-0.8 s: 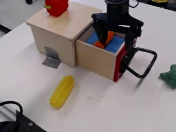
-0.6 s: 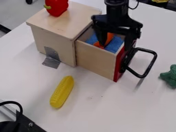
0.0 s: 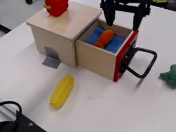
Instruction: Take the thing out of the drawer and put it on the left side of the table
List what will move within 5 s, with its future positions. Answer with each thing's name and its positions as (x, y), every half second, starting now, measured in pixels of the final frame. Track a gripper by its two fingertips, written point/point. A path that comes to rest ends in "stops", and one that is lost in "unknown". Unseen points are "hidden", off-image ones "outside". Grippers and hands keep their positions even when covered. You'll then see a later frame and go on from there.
black robot gripper: (110, 26)/(135, 31) (99, 29)/(121, 34) (93, 36)/(114, 41) (94, 36)/(114, 42) (98, 38)/(111, 43) (103, 29)/(111, 32) (108, 20)/(111, 21) (103, 30)/(114, 32) (99, 36)/(116, 41) (95, 39)/(116, 45) (99, 40)/(112, 45)

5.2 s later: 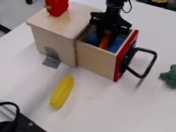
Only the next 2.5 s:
orange plush toy: (105, 42) (106, 38) (113, 20) (100, 37) (98, 61) (95, 85)
black robot gripper: (101, 41)/(111, 44) (102, 36)/(111, 39) (108, 16)/(118, 18) (95, 33)/(107, 35) (93, 56)/(104, 60) (90, 80)/(102, 84)

